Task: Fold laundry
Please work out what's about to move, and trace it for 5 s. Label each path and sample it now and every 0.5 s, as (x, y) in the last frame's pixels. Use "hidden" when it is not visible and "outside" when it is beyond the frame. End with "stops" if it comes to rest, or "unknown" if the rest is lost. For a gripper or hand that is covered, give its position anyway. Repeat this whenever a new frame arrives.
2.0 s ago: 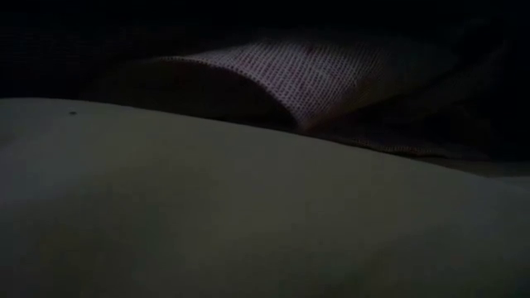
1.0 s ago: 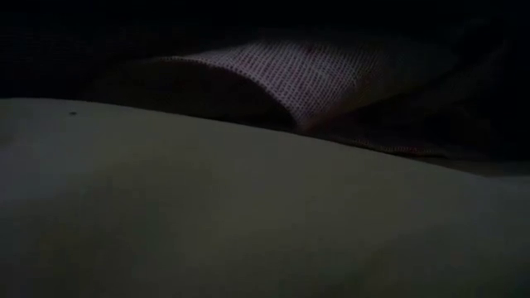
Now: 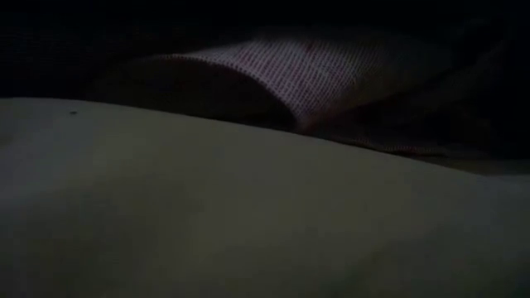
teal garment: hidden hidden hidden hidden hidden hidden (277, 24) (273, 54) (273, 52) (271, 43) (269, 35)
pink woven cloth: (269, 87) (269, 87) (269, 87) (269, 87) (269, 87) (269, 87) (264, 106) (261, 128) (261, 127) (261, 122) (261, 117)

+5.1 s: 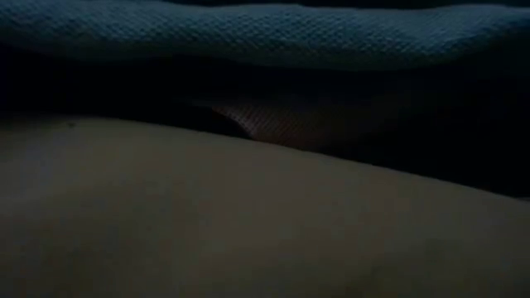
teal garment: (269, 33) (269, 33) (273, 23) (298, 17) (323, 10) (323, 10) (330, 9) (346, 8) (363, 11) (381, 23) (417, 32)
pink woven cloth: (261, 116) (261, 116) (263, 112) (268, 106) (273, 99) (273, 99) (273, 99) (273, 99) (270, 92) (261, 74) (262, 67)

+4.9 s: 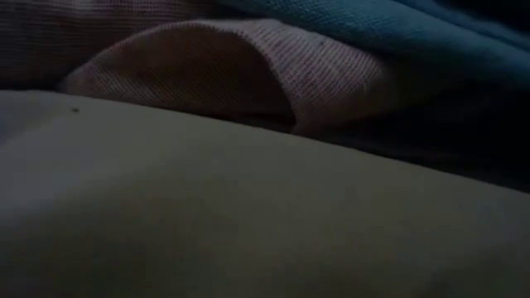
teal garment: (406, 33) (461, 28) (468, 35) (464, 46) (468, 15) (472, 62) hidden hidden hidden hidden hidden
pink woven cloth: (261, 68) (264, 65) (263, 67) (261, 70) (269, 68) (261, 73) (266, 72) (271, 71) stops

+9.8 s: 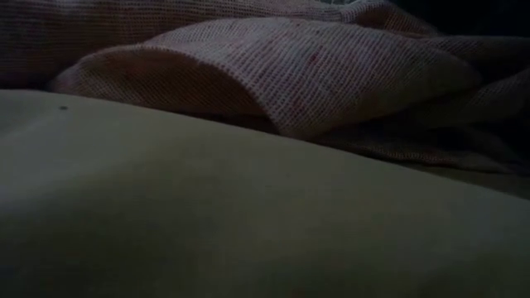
pink woven cloth: (269, 74) (280, 62) (276, 64) (273, 66) (270, 68) (261, 78) (267, 74) (270, 72) (274, 67) (277, 64) (277, 64)

